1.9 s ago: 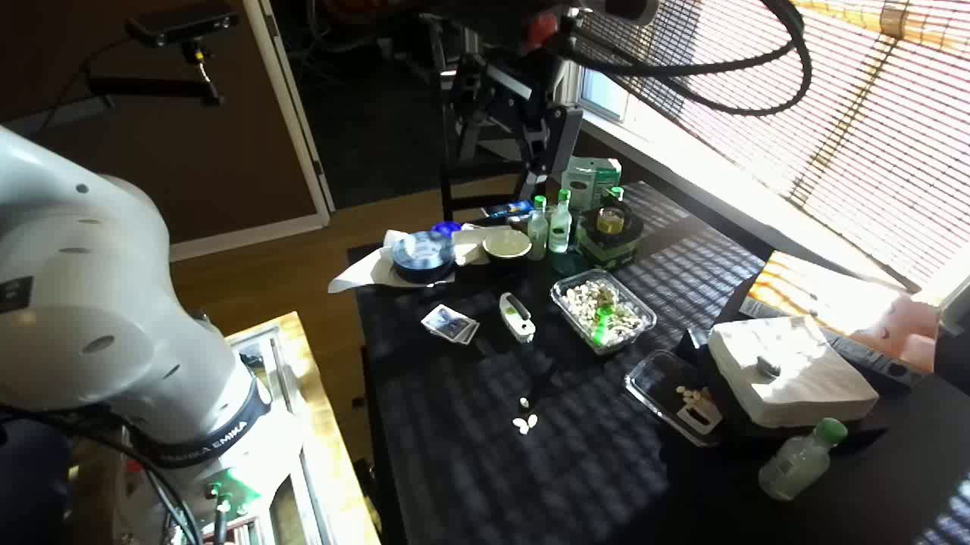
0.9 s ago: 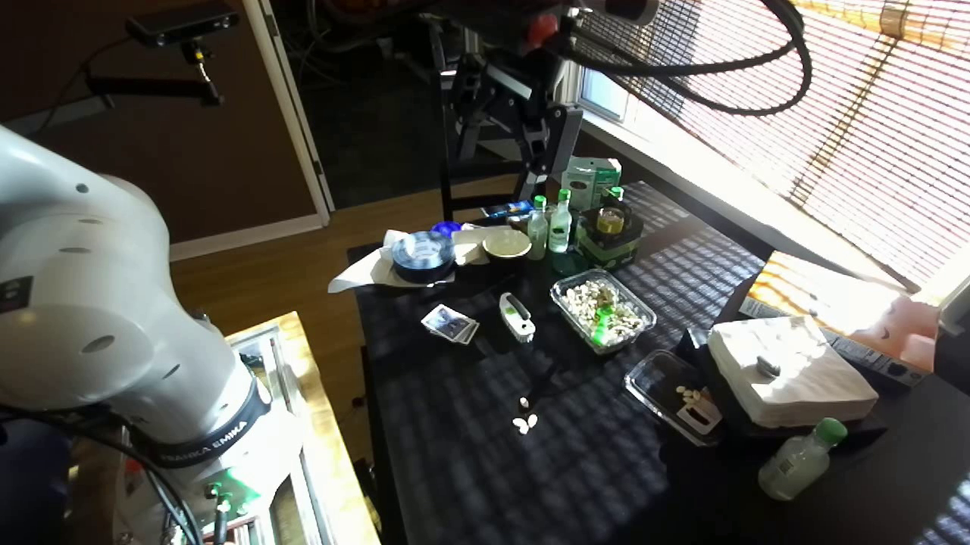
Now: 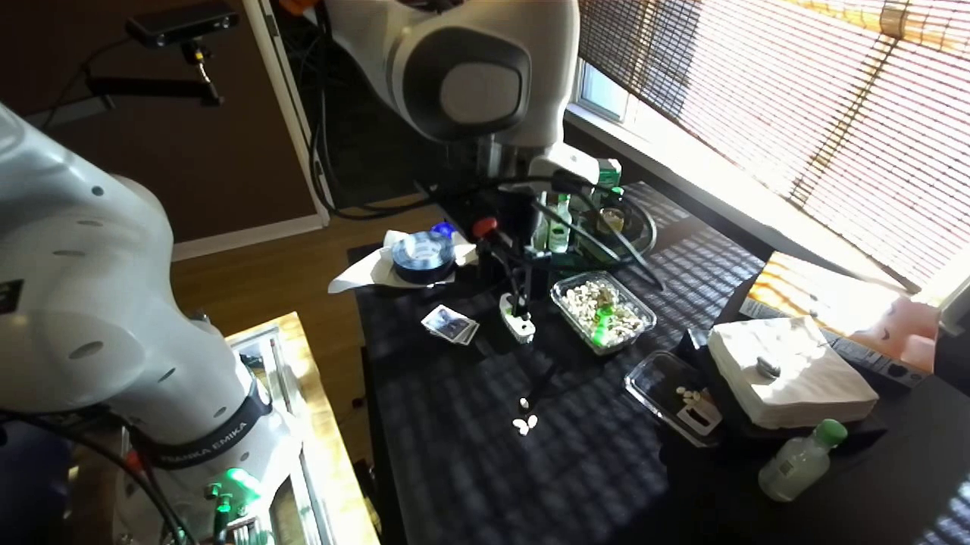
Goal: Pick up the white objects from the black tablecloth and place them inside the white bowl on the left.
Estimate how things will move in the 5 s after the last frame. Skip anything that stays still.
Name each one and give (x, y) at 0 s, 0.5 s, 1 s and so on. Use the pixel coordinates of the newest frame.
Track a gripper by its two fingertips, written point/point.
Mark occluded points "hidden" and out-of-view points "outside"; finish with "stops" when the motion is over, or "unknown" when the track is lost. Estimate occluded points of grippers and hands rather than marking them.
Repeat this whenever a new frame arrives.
gripper: (521, 313)/(489, 279) (522, 322)/(491, 287) (532, 368)/(497, 333) (531, 383)/(496, 348) (542, 373)/(496, 351) (537, 376)/(488, 361) (544, 389)/(493, 380) (540, 390)/(496, 386) (540, 401)/(510, 398) (532, 401)/(526, 400) (530, 399)/(529, 398)

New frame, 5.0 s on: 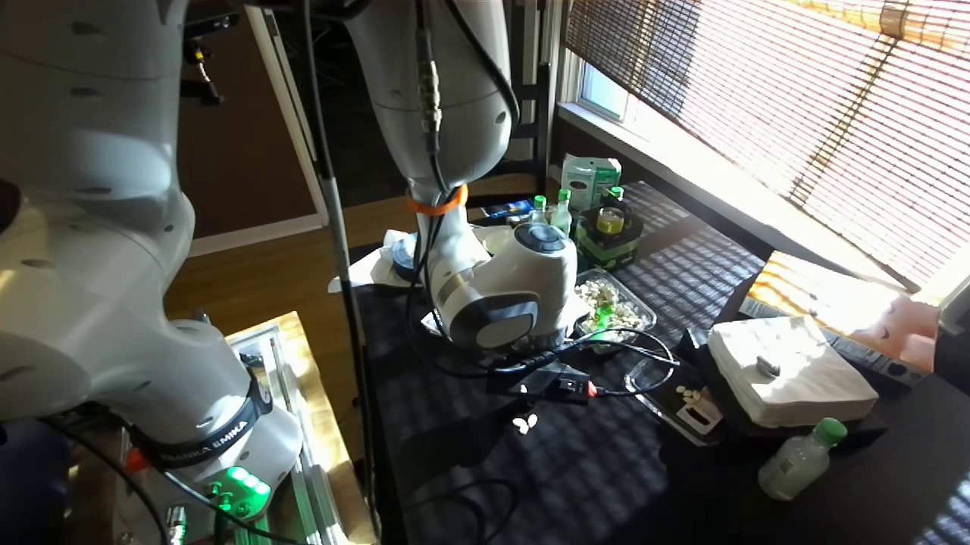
small white nut: (523, 391) (520, 355) (503, 295) (507, 264) (505, 244) (501, 227) hidden hidden hidden hidden hidden
gripper: (530, 399)/(529, 398) (533, 360)/(532, 360) (510, 298)/(508, 298) (513, 276)/(512, 276) (499, 212)/(498, 213) (512, 226)/(507, 228) (527, 225)/(503, 233) (567, 259)/(524, 269) (576, 342)/(522, 342) (543, 344)/(493, 340) (537, 397)/(489, 378)

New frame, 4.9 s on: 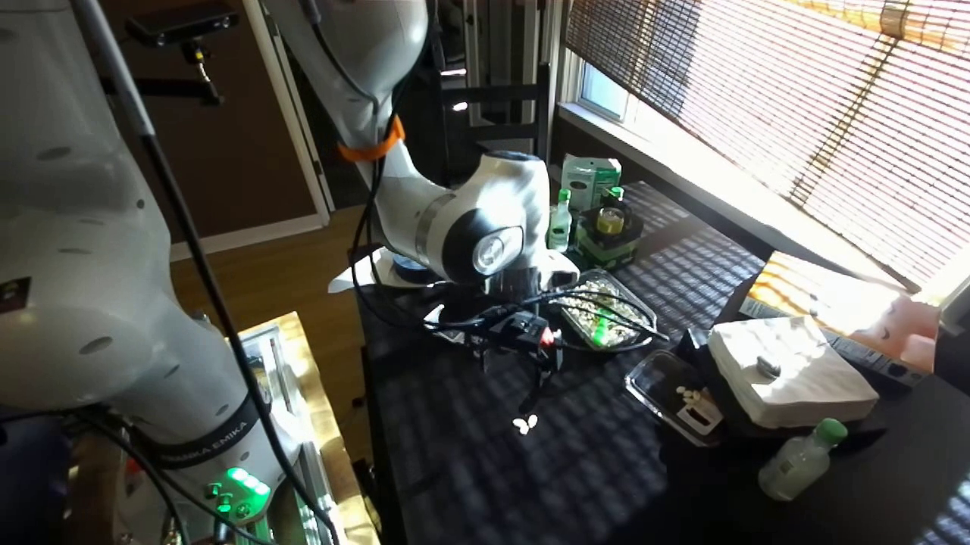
small white nut: (518, 422) (518, 422) (518, 422) (518, 422) hidden hidden hidden hidden hidden hidden (485, 213)
gripper: (539, 383)/(489, 368) (540, 405)/(495, 380) (548, 405)/(503, 380) (547, 426)/(505, 401) (536, 432)/(513, 418) (533, 429)/(527, 426) (536, 429)/(535, 429) (533, 364)/(532, 364) (522, 340)/(521, 340) (516, 251)/(514, 251) (518, 202)/(518, 203)

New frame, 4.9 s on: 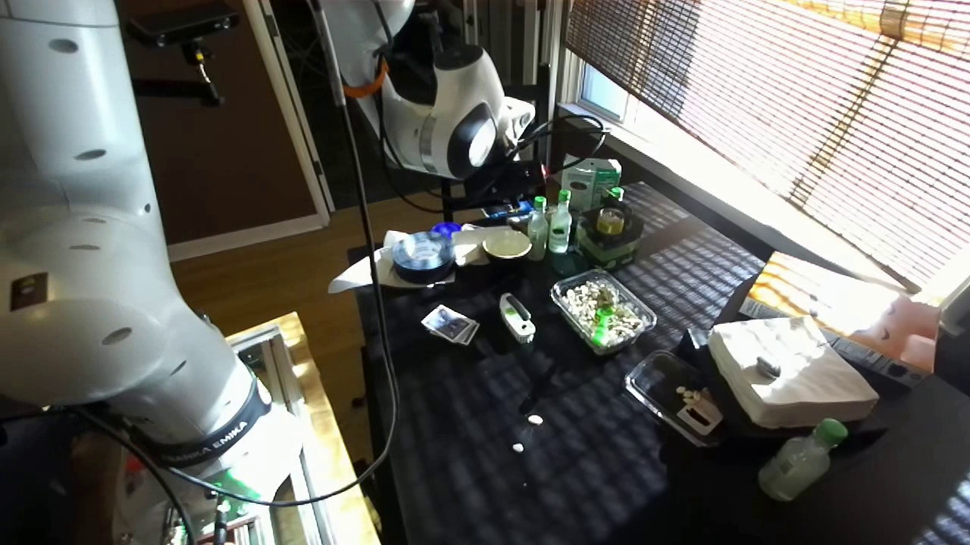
gripper: (516, 203)/(515, 204) (516, 211)/(505, 214) (559, 235)/(526, 240) (585, 332)/(538, 325) (555, 354)/(510, 342) (544, 418)/(504, 388) (524, 419)/(501, 377) (526, 421)/(505, 378) (526, 433)/(508, 387) (531, 434)/(515, 388) (534, 435)/(518, 389)

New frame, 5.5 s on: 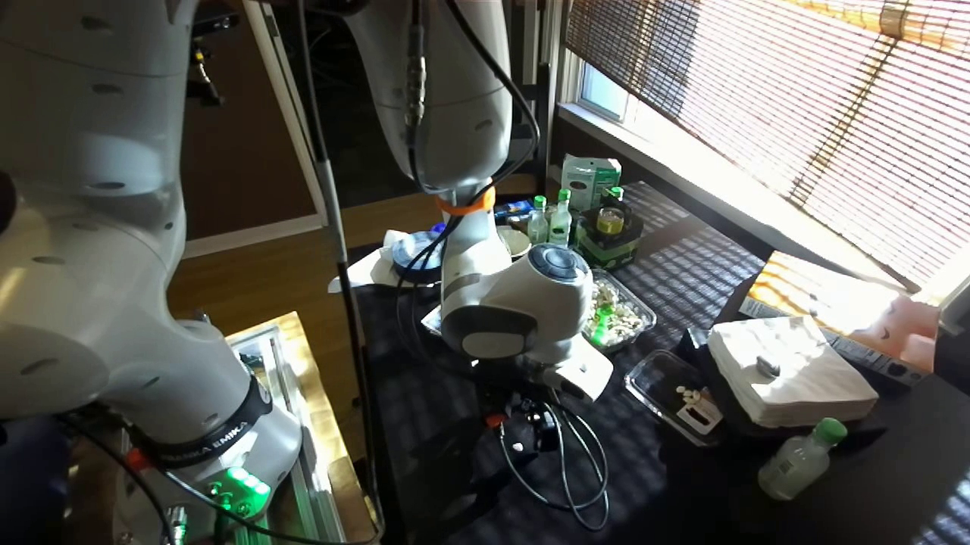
gripper: (541, 445)/(528, 400) (539, 435)/(531, 407) (540, 424)/(539, 417) (548, 392)/(546, 385) (535, 349)/(532, 343) (532, 282)/(528, 279) (506, 204)/(501, 202) (514, 210)/(508, 209) (528, 218)/(503, 213) (565, 289)/(526, 273) (543, 397)/(508, 362)

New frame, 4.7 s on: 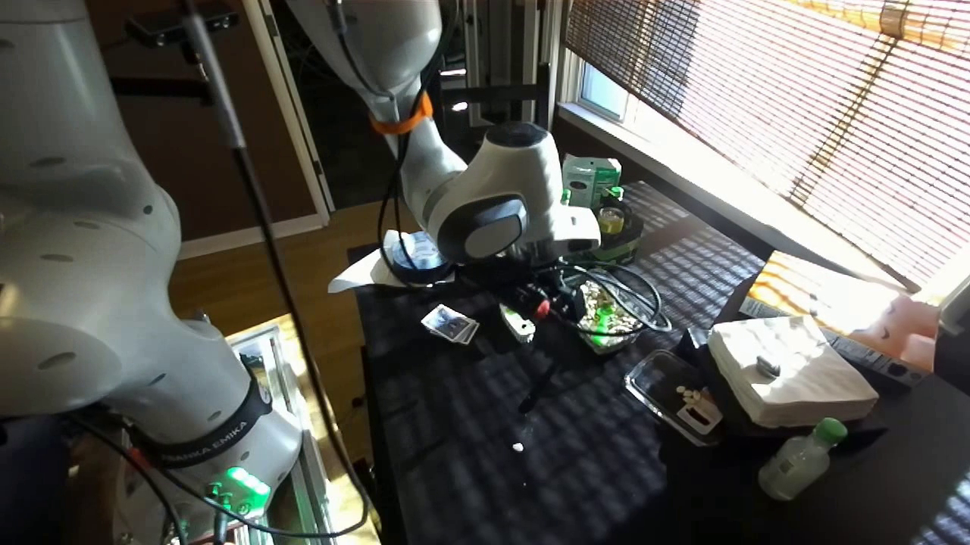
gripper: (567, 324)/(528, 302) (528, 379)/(499, 343) (542, 389)/(528, 346) (515, 432)/(512, 384) (519, 438)/(517, 391) (520, 427)/(519, 382) (528, 465)/(527, 411) (521, 471)/(521, 418) (518, 467)/(518, 415) (513, 466)/(513, 417) (520, 468)/(521, 429)

